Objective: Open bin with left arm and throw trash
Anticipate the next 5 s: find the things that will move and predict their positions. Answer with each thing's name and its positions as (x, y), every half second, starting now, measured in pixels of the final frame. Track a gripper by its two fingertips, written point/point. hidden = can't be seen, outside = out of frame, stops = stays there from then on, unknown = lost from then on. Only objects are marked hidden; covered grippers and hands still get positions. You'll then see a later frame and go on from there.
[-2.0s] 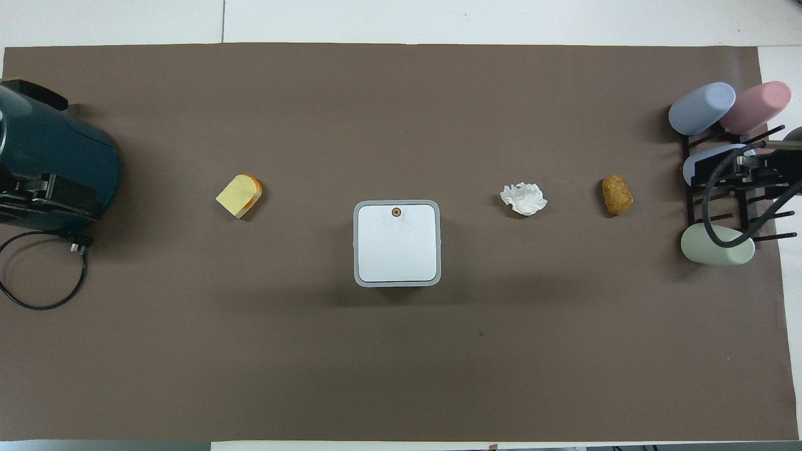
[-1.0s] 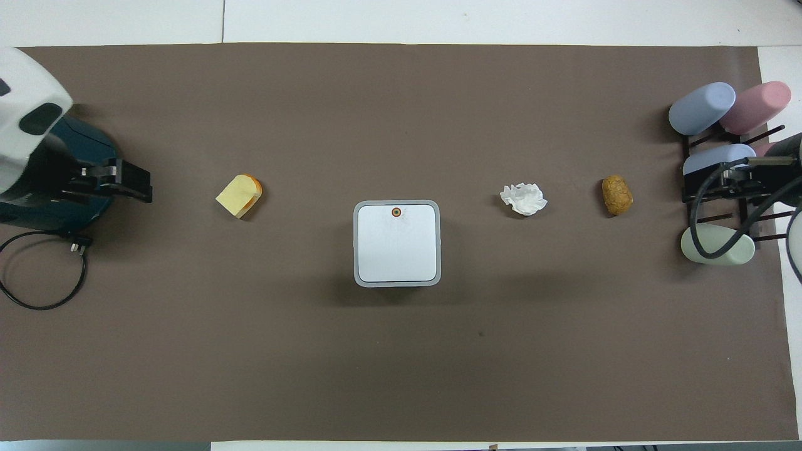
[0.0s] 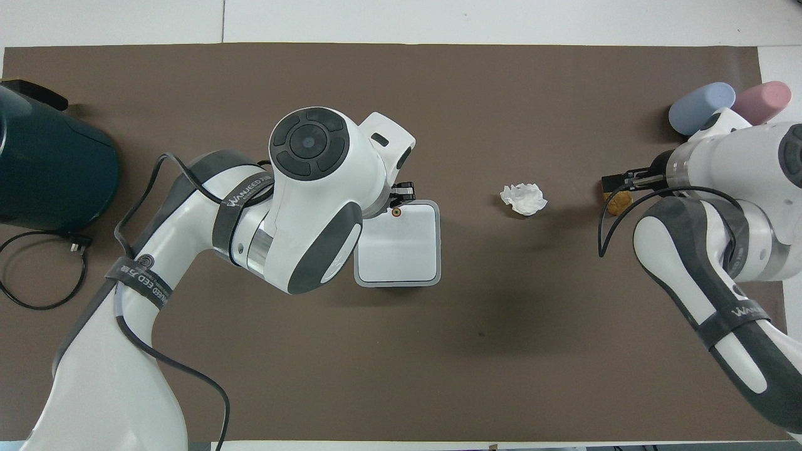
white bin lid: (397, 243) (397, 243) (397, 243) (397, 243) (397, 243) (397, 253) (397, 274) stops
brown nugget: (617, 194) (617, 194) (617, 194) (613, 189) (626, 182) (640, 183) (585, 199) (450, 226) (397, 247) (397, 247) hidden
robot's left gripper: (381, 204)/(381, 204) (390, 204)/(389, 204) (390, 202)/(390, 202) (389, 205)/(389, 205) (390, 206)/(389, 206) (345, 195)/(345, 195) (259, 181)/(245, 183) (246, 177)/(201, 191) (238, 169)/(217, 210) (231, 169)/(233, 213) (231, 169)/(239, 211)
robot's right gripper: (653, 176)/(606, 184) (639, 184)/(597, 198) (633, 188)/(593, 202) (616, 191)/(599, 197) (621, 173)/(599, 177) (658, 184)/(632, 186) (596, 195)/(570, 195) (439, 238)/(415, 234) (415, 246)/(390, 242) (423, 247)/(383, 241) (437, 245)/(379, 237)

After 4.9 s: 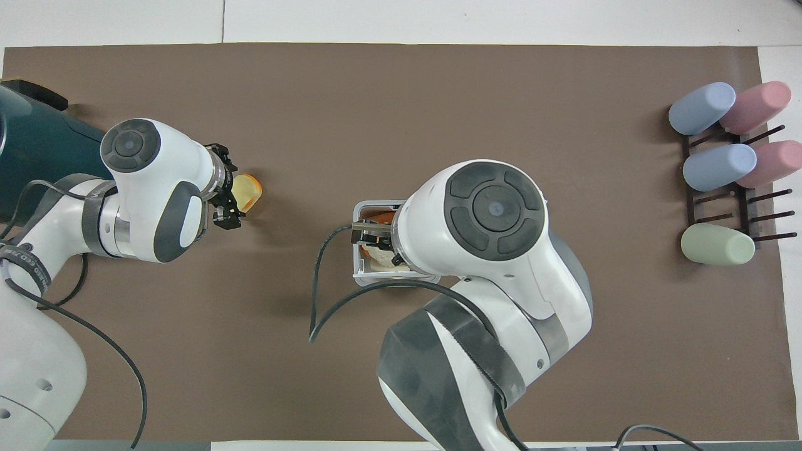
yellow bread piece: (239, 195) (241, 195) (243, 193) (242, 181) (251, 137) (359, 186) (380, 236) (387, 239) (395, 240) (402, 235) (401, 229)
crumpled white tissue: hidden hidden (524, 198) (524, 198) (524, 198) (534, 194) (573, 186) (596, 190) (609, 194) (537, 208) (467, 209)
robot's left gripper: (230, 168)/(238, 211) (233, 171)/(240, 207) (237, 187)/(238, 192) (235, 174)/(236, 178) (246, 130)/(246, 135) (360, 173)/(356, 177) (383, 227)/(379, 229) (389, 227)/(384, 229) (395, 222)/(378, 229) (406, 214)/(361, 232) (310, 149)/(263, 176)
robot's right gripper: (432, 249)/(374, 240) (506, 207)/(450, 208) (558, 190)/(510, 198) (549, 197)/(508, 210) (536, 197)/(513, 206) (529, 195)/(527, 196) (582, 196)/(579, 197) (610, 202)/(608, 203) (608, 203)/(606, 203) (536, 219)/(533, 219) (465, 220)/(463, 220)

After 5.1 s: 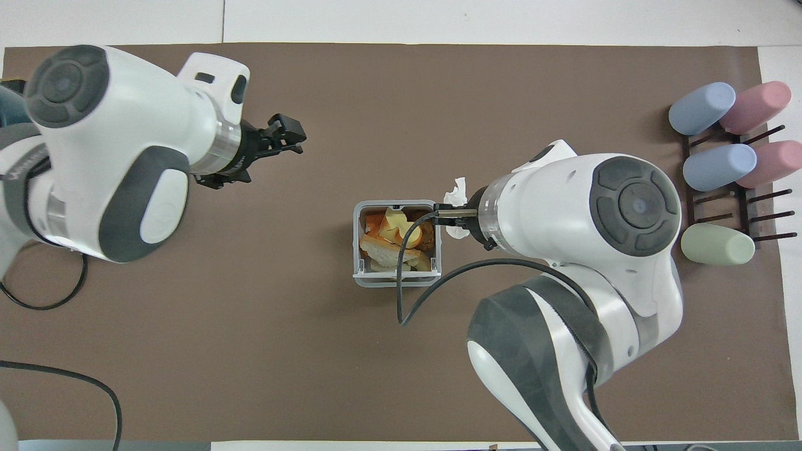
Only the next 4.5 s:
crumpled white tissue: (457, 209) (416, 215) (392, 242) (377, 256) stops
robot's left gripper: (291, 145)/(244, 172) (140, 175)/(81, 185) (109, 226)/(38, 227) (91, 218)/(19, 220) (88, 208)/(16, 211) (100, 209)/(29, 210) stops
robot's right gripper: (457, 217)/(454, 217) (402, 225)/(400, 225) (403, 237)/(380, 235) (420, 253)/(367, 248) (522, 219)/(466, 213) (629, 188)/(571, 187) (691, 203)/(626, 199) (710, 207)/(642, 207) (724, 209)/(654, 208) (725, 208)/(655, 207)

